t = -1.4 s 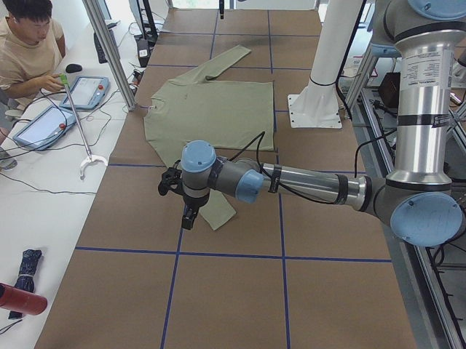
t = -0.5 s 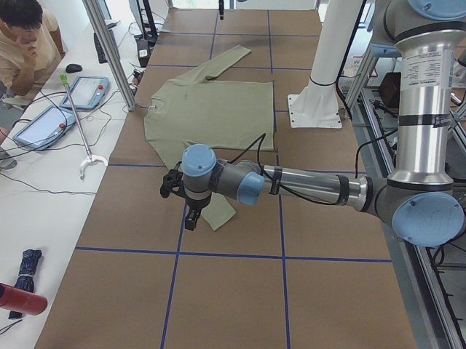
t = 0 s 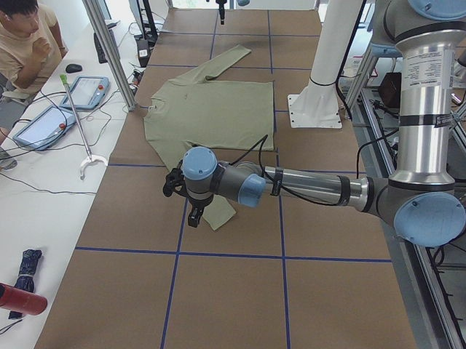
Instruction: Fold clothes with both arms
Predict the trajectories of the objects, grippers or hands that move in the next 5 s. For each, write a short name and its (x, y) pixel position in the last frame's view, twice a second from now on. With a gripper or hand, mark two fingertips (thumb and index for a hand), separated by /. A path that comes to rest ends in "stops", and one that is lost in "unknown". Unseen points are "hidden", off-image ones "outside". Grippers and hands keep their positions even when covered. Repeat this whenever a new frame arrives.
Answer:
human hand on the left: (42, 39)/(48, 41) (30, 30)/(36, 30) (18, 20)/(23, 19) (7, 10)/(10, 7) (4, 13)/(8, 10) (2, 16)/(5, 13) outside outside outside outside outside
robot's right gripper: (223, 25)/(222, 19) (229, 34)/(229, 29) (236, 44)/(237, 39) (236, 47)/(239, 43) (237, 48)/(240, 44) (238, 47)/(239, 47) (236, 46)/(236, 46) (216, 46)/(216, 46) (200, 65)/(200, 65) (203, 104)/(203, 104) (199, 116)/(201, 115)

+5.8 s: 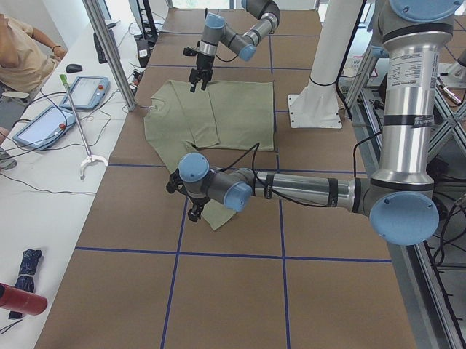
olive green long-sleeve shirt: (205, 127) (205, 127) (205, 127) (205, 127) (205, 127) (205, 126) (205, 124) (206, 120) (208, 116) stops
robot's left gripper: (198, 217)/(209, 196) (202, 236)/(210, 216) (208, 237)/(214, 219) (211, 235)/(216, 219) (213, 233)/(217, 221) (215, 228)/(216, 224) (217, 205)/(217, 205) (204, 145)/(204, 144) (205, 87)/(205, 87) (218, 67)/(218, 67) (218, 73)/(218, 69)
robot's right gripper: (193, 93)/(202, 92) (199, 64)/(207, 62) (203, 54)/(211, 52) (204, 53)/(211, 51) (203, 53)/(211, 51) (203, 53)/(211, 51) (203, 52)/(211, 50) (207, 45)/(214, 42) (212, 34)/(216, 31) stops

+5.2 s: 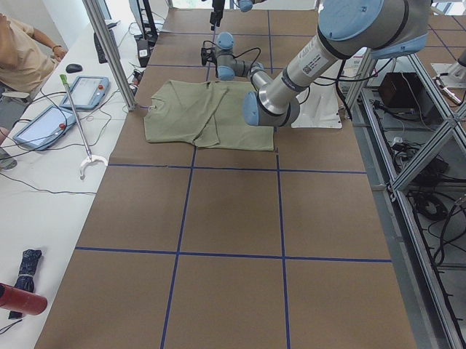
human hand on the left: outside outside (1, 20)/(4, 17) (10, 26)/(14, 24) (28, 38)/(32, 39) (46, 49)/(50, 54) (52, 54)/(57, 58) (56, 58)/(61, 60) (57, 60)/(62, 61) (58, 56)/(64, 58) (58, 49)/(64, 52)
human hand on the right: (58, 57)/(63, 60) (58, 57)/(63, 60) (58, 57)/(63, 60) (58, 55)/(63, 57) (58, 51)/(63, 52) (58, 47)/(64, 48) outside outside outside outside outside
robot's left gripper: (217, 75)/(217, 67) (217, 82)/(216, 71) (223, 98)/(222, 87) (224, 103)/(223, 91) (224, 104)/(223, 91) (224, 104)/(223, 91) (224, 104)/(223, 91) (224, 104)/(223, 92) (224, 104)/(223, 92) (241, 129)/(238, 116) (266, 150)/(260, 139)
robot's right gripper: (213, 31)/(218, 28) (215, 45)/(222, 43) (240, 68)/(247, 66) (261, 80)/(269, 77) (265, 83)/(272, 79) (266, 85)/(273, 81) (268, 85)/(273, 82) (269, 86)/(274, 83) (272, 85)/(273, 85) stops

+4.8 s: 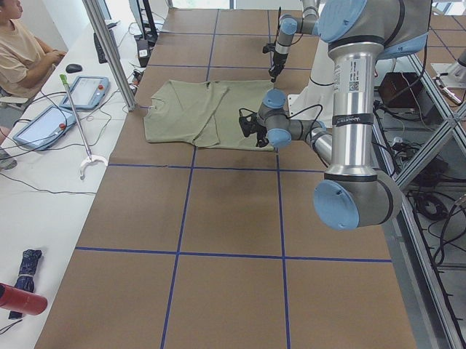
small drink bottle: hidden hidden (68, 18) (64, 24) (58, 34) (53, 41) (50, 38) (37, 25) (23, 12) (21, 9) (31, 18)
human hand on the left: (60, 52)/(66, 54) (56, 45)/(62, 48) (53, 39)/(58, 42) (50, 34)/(55, 38) (47, 31)/(54, 34) (45, 29)/(53, 32) (45, 30)/(53, 34) (44, 31)/(50, 34) (42, 33)/(47, 35) (40, 31)/(46, 34) (39, 27)/(45, 29)
human hand on the right: outside outside (63, 19)/(68, 13) (60, 24)/(66, 19) (55, 34)/(61, 31) (51, 41)/(58, 39) (48, 38)/(55, 35) (34, 26)/(40, 22) (20, 14)/(25, 9) (18, 11)/(22, 6) (28, 19)/(34, 15)
robot's left gripper: (257, 145)/(252, 133) (275, 151)/(269, 141) (279, 150)/(273, 142) (277, 152)/(272, 144) (276, 151)/(272, 145) (272, 147)/(272, 147) (273, 135)/(273, 135) (284, 123)/(284, 123) (281, 115)/(281, 115) (240, 112)/(240, 112) (201, 126)/(201, 126)
robot's right gripper: (273, 82)/(273, 82) (273, 82)/(273, 82) (272, 82)/(272, 82) (272, 82)/(272, 82) (272, 82)/(272, 82) (270, 81)/(270, 81) (270, 77)/(270, 77) (276, 67)/(277, 67) (271, 61)/(271, 61) (237, 63)/(237, 63) (201, 58)/(201, 58)

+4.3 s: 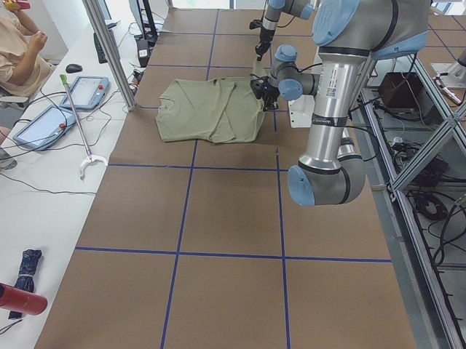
olive green long-sleeve shirt: (212, 109) (205, 110) (199, 110) (192, 111) stops
small drink bottle: (16, 5) (26, 14) (36, 23) (46, 32) (49, 31) (65, 17) hidden hidden hidden hidden hidden
human hand on the left: (41, 33)/(46, 36) (40, 29)/(45, 31) (39, 24)/(45, 27) (38, 20)/(44, 23) (37, 22)/(43, 25) (47, 36)/(53, 40) (52, 46)/(58, 50) (55, 53)/(60, 56) (57, 60)/(62, 62) outside outside
human hand on the right: (12, 7)/(17, 2) (23, 15)/(28, 11) (34, 23)/(39, 20) (44, 31)/(51, 28) (47, 31)/(54, 28) (62, 17)/(68, 13) (81, 14)/(85, 8) (71, 36)/(75, 33) (60, 57)/(65, 58) outside outside
robot's left gripper: (262, 111)/(262, 111) (216, 119)/(216, 119) (189, 131)/(189, 131) (176, 136)/(176, 136) (172, 130)/(172, 130) (172, 132)/(171, 130) (173, 131)/(172, 124) stops
robot's right gripper: (257, 62)/(257, 62) (216, 60)/(216, 60) (192, 63)/(192, 63) (186, 69)/(186, 69) (185, 70)/(186, 70) (183, 69)/(184, 67) (184, 68)/(188, 65) (208, 74)/(214, 71) (215, 77)/(223, 75) (217, 79)/(224, 76) (222, 77)/(222, 77)

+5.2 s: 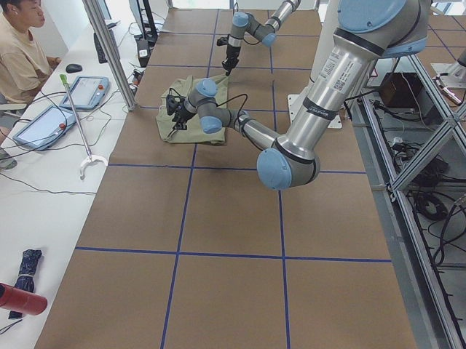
olive green long-sleeve shirt: (194, 111) (216, 104) (238, 98) (244, 97) (245, 97) (245, 97) (245, 97) (245, 97) (244, 97) (239, 100) (237, 101)
robot's left gripper: (175, 128)/(175, 121) (206, 107)/(206, 99) (222, 102)/(221, 91) (229, 111)/(226, 98) (241, 125)/(236, 114) (238, 131)/(234, 120) (235, 132)/(231, 123) (234, 132)/(232, 126) (233, 133)/(232, 129) (222, 132)/(222, 132) (184, 122)/(184, 121)
robot's right gripper: (228, 76)/(228, 76) (253, 72)/(254, 72) (287, 73)/(288, 73) (295, 74)/(299, 70) (252, 65)/(262, 60) (232, 61)/(242, 57) (231, 61)/(241, 57) (230, 60)/(240, 57) (229, 59)/(239, 56) stops

